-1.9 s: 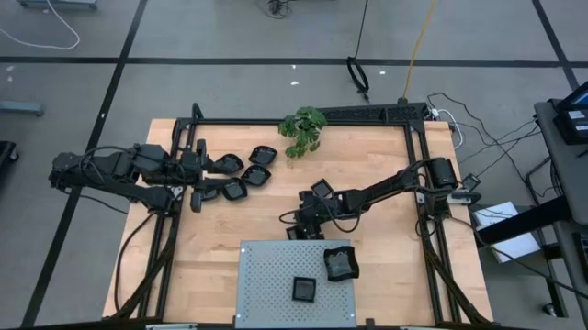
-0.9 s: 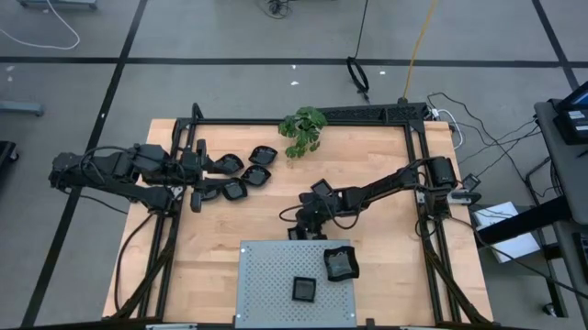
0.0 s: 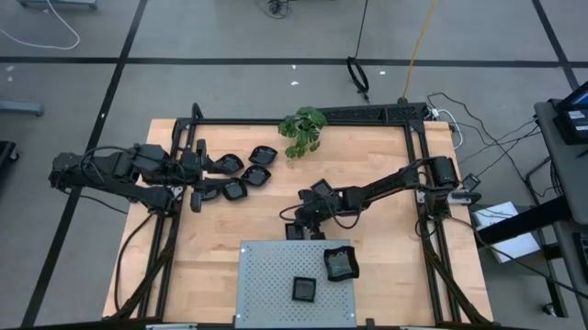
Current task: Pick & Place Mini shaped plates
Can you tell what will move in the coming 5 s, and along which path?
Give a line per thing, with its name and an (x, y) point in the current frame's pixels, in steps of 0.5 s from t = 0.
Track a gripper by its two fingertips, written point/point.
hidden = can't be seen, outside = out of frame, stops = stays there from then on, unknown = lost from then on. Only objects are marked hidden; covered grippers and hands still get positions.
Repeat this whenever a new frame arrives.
small black square plate: (294, 231) (288, 221) (290, 223) (296, 245) (297, 287) (303, 299) (306, 299) (306, 295) (304, 290) stops
robot's right gripper: (294, 223)/(294, 223) (291, 214)/(291, 214) (293, 207)/(293, 207) (301, 234)/(301, 234) (304, 276)/(304, 276) (303, 283)/(303, 283) (309, 292)/(309, 292) (307, 288)/(307, 288) (304, 284)/(301, 276) (323, 197)/(326, 185) (335, 162)/(344, 148)

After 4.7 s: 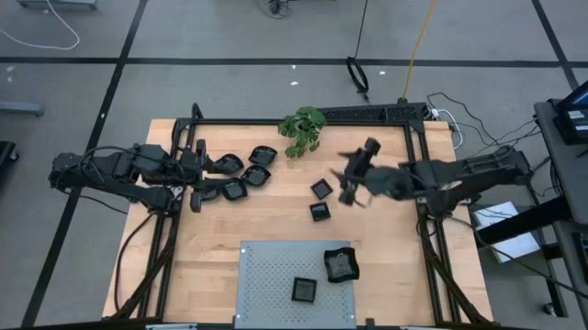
robot's right gripper: (330, 170)/(337, 156) (339, 167)/(346, 156) (335, 181)/(341, 171) (327, 185)/(333, 175) (324, 187)/(330, 177) (324, 184)/(328, 178) (325, 184)/(328, 178) (325, 183)/(327, 179) (325, 180)/(326, 180) (322, 171)/(322, 171) (321, 168)/(321, 168)

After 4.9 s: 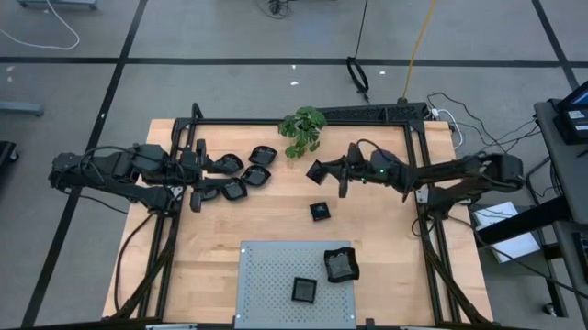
small black square plate: (317, 172) (312, 227) (307, 278) (305, 285) (303, 290) stops
robot's right gripper: (321, 164)/(321, 164) (322, 208)/(322, 207) (306, 265)/(306, 265) (301, 276)/(301, 276) (304, 283)/(303, 278) (318, 246)/(316, 235) (338, 194)/(341, 183) (339, 190)/(345, 179) (328, 197)/(334, 186) (323, 201)/(327, 189) (319, 205)/(322, 193)

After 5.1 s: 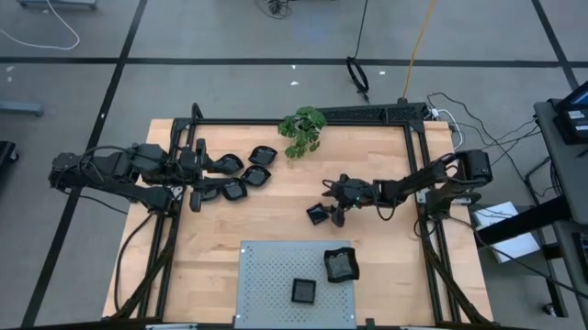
small black square plate: (317, 214) (318, 213) (322, 204) (322, 205) (322, 205) (323, 205) (323, 204) (321, 211) (315, 227) (310, 242) (307, 267)
robot's right gripper: (319, 206)/(322, 195) (322, 210)/(326, 198) (325, 202)/(329, 190) (324, 199)/(329, 187) (325, 201)/(330, 190) (325, 201)/(328, 194) (326, 198)/(327, 197) (322, 195)/(322, 195) (315, 183)/(316, 182) (310, 219)/(310, 219) (305, 287)/(304, 287)

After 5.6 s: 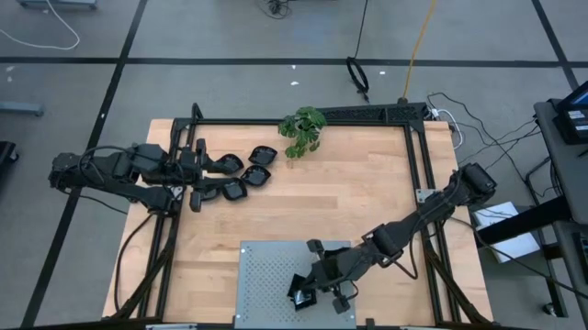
small black square plate: (300, 289) (300, 289) (300, 289) (301, 291) (305, 295) (307, 297) (307, 297) (307, 297) (309, 307) (310, 316) (311, 324)
small black square plate: (300, 288) (300, 288) (300, 289) (301, 290) (305, 295) (307, 297) (307, 297) (307, 297) (309, 307) (310, 316) (311, 324)
small black square plate: (304, 298) (303, 294) (303, 291) (303, 289) (304, 291) (307, 289) (311, 283) (315, 276) (313, 280) (311, 285) (309, 290)
small black square plate: (300, 289) (300, 289) (300, 289) (301, 291) (305, 295) (307, 297) (307, 297) (307, 297) (309, 307) (310, 316) (311, 324)
robot's right gripper: (300, 287)/(300, 287) (297, 277)/(297, 277) (299, 286)/(296, 276) (290, 276)/(287, 266) (285, 282)/(282, 274) (292, 283)/(288, 275) (322, 301)/(317, 292) (317, 295)/(313, 286) (317, 298)/(313, 290) (313, 296)/(313, 295) (313, 301)/(313, 300)

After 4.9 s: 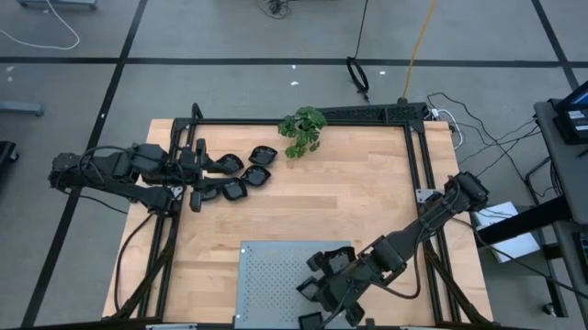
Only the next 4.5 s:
small black square plate: (311, 324) (311, 324) (311, 324) (311, 324) (309, 317) (306, 313) (305, 304) (303, 300) stops
small black square plate: (311, 324) (311, 324) (311, 324) (311, 324) (309, 317) (306, 313) (305, 304) (303, 300) stops
small black square plate: (310, 289) (309, 295) (315, 322) hidden (312, 324) (311, 321) (311, 312) (308, 307) (302, 310) (312, 318)
small black square plate: (311, 324) (311, 324) (311, 324) (311, 324) (309, 317) (306, 313) (305, 304) (303, 300) stops
robot's right gripper: (314, 300)/(314, 300) (312, 305)/(312, 304) outside outside outside outside (318, 323)/(317, 323) (315, 320)/(314, 320) (315, 321)/(315, 321) (310, 311)/(310, 311)

